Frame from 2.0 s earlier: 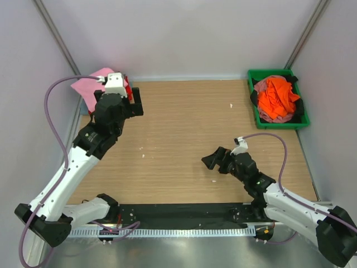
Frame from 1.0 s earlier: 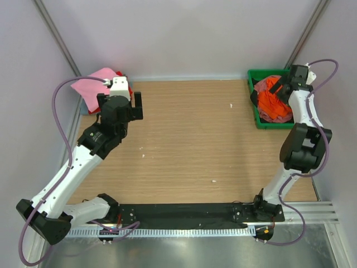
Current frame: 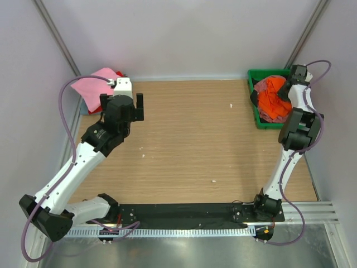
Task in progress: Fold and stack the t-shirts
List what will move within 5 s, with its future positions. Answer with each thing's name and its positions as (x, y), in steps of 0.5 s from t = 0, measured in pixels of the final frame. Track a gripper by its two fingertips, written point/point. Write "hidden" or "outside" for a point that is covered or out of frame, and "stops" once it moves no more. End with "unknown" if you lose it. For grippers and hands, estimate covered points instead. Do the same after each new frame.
orange t-shirt: (277, 98) (272, 101) (239, 131) (231, 138) (231, 138) (231, 138) (231, 138) (231, 138) (231, 138) (206, 110) (216, 107)
robot's left gripper: (114, 107)/(137, 106) (115, 107)/(137, 107) (118, 111)/(139, 110) (143, 161)/(161, 161) (145, 156)/(164, 157) (138, 169)/(155, 170) (138, 169)/(156, 169) (139, 169)/(156, 169) (139, 169)/(156, 169) (139, 167)/(157, 167) (136, 164)/(154, 163)
robot's right gripper: (280, 98)/(281, 98) (278, 57)/(278, 58) (274, 90)/(291, 104) (249, 139)/(264, 153) (223, 132)/(241, 138) (231, 136)/(249, 141) (235, 128)/(252, 133) (236, 123)/(248, 128) (238, 128)/(239, 128) (185, 68)/(185, 68) (280, 76)/(281, 76)

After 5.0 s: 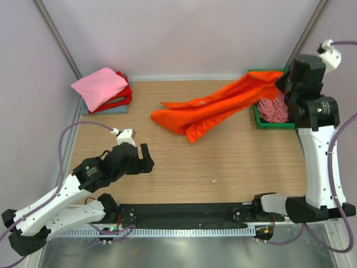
orange t-shirt: (216, 106) (208, 135) (208, 135) (211, 134) (210, 135) (207, 135) (205, 134) (205, 134) (205, 134) (203, 136) (187, 140)
robot's left gripper: (136, 164)/(154, 163) (176, 167)/(189, 170) (175, 156)/(191, 159) (182, 146)/(182, 146) (189, 120)/(190, 120) (173, 130)/(187, 135) (163, 135)/(178, 137) (166, 144)/(177, 144) (167, 148)/(175, 147) (170, 147)/(170, 147) (134, 113)/(134, 113)
robot's right gripper: (280, 76)/(281, 76) (254, 130)/(255, 131) (250, 129)/(250, 130) (248, 133)/(249, 133) (247, 133)/(248, 134) (248, 134)/(249, 135) (248, 137)/(248, 137) (248, 140)/(249, 140) (248, 141)/(249, 141) (245, 142)/(246, 142) (258, 109)/(259, 109)

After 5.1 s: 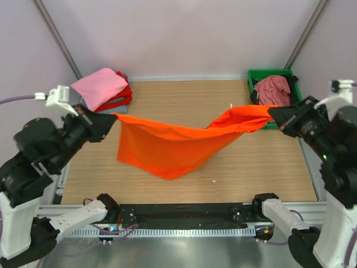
orange t-shirt: (181, 142) (214, 168) (209, 160) (186, 144) (180, 127) (180, 127) (183, 128) (189, 134) stops
robot's left gripper: (118, 114)/(118, 114) (97, 134)/(97, 134) (120, 106)/(120, 106) (121, 111)/(139, 107) (121, 125)/(140, 121) (127, 149)/(144, 142) (132, 152)/(148, 144) (136, 167)/(153, 159) (128, 168)/(144, 158) (127, 180)/(140, 171) (127, 179)/(140, 170)
robot's right gripper: (271, 108)/(271, 108) (344, 162)/(345, 162) (311, 88)/(311, 89) (215, 95)/(232, 100) (217, 109)/(235, 116) (202, 137)/(218, 143) (218, 140)/(233, 150) (225, 149)/(241, 158) (232, 141)/(251, 150) (221, 184)/(239, 187) (216, 188)/(231, 191)

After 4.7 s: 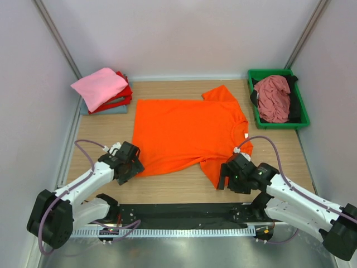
orange t-shirt: (190, 136) (190, 136) (190, 136) (190, 136) (190, 136) (189, 137) (188, 136) (189, 133) (190, 131) (190, 129) (189, 127)
robot's left gripper: (127, 180)/(140, 171) (126, 179)/(139, 170) (126, 179)/(139, 170) (126, 178)/(138, 170) (129, 178)/(135, 174) (132, 176)/(132, 176) (135, 167)/(135, 167) (136, 158)/(137, 158) (136, 148)/(136, 148) (134, 146)/(135, 146) (133, 142)/(133, 142)
robot's right gripper: (218, 188)/(235, 191) (214, 188)/(227, 190) (216, 189)/(223, 189) (217, 187)/(217, 187) (225, 184)/(226, 184) (231, 182)/(232, 182) (229, 169)/(230, 169) (237, 152)/(238, 152) (235, 142)/(236, 142) (233, 132)/(233, 132) (233, 124)/(233, 124)

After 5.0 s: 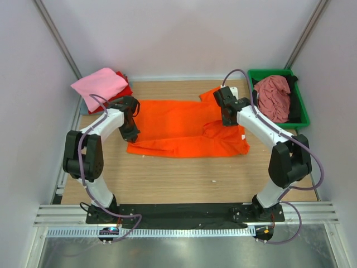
orange t-shirt: (189, 127) (189, 126) (189, 126) (189, 126) (189, 126) (189, 126) (189, 126) (189, 125) (188, 129) (187, 137) (186, 142)
robot's left gripper: (133, 142)/(133, 142) (133, 139)/(136, 138) (125, 129)/(137, 124) (124, 155)/(137, 148) (125, 157)/(138, 149) (124, 158)/(137, 151) (124, 157)/(135, 151) (131, 151)/(132, 150) (127, 149)/(127, 149) (123, 159)/(124, 158) (116, 163)/(126, 154)
robot's right gripper: (233, 124)/(233, 124) (232, 123)/(233, 123) (225, 109)/(240, 108) (237, 135)/(253, 140) (245, 149)/(253, 155) (243, 150)/(250, 155) (246, 150)/(247, 151) (245, 150)/(245, 150) (248, 152)/(249, 153) (249, 157)/(250, 157) (247, 148)/(257, 159)

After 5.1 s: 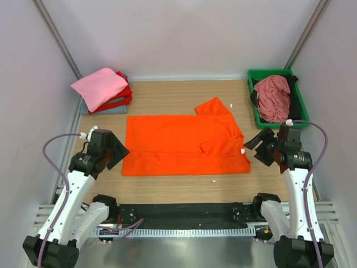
robot's left gripper: (119, 160)/(128, 151) (130, 141)/(140, 136) (117, 132)/(130, 129) (111, 135)/(124, 132) (113, 135)/(126, 131) (127, 118)/(135, 114) (126, 115)/(134, 112) (130, 117)/(133, 115) (131, 117)/(132, 117) (129, 114)/(130, 114) (128, 125)/(128, 125)
robot's right gripper: (245, 145)/(255, 155) (230, 118)/(242, 126) (216, 93)/(229, 97) (212, 98)/(221, 100) (216, 99)/(216, 99) (217, 103)/(217, 103) (217, 104)/(218, 104) (218, 104)/(218, 104) (218, 105)/(218, 106) (223, 101)/(223, 101) (227, 108)/(227, 108)

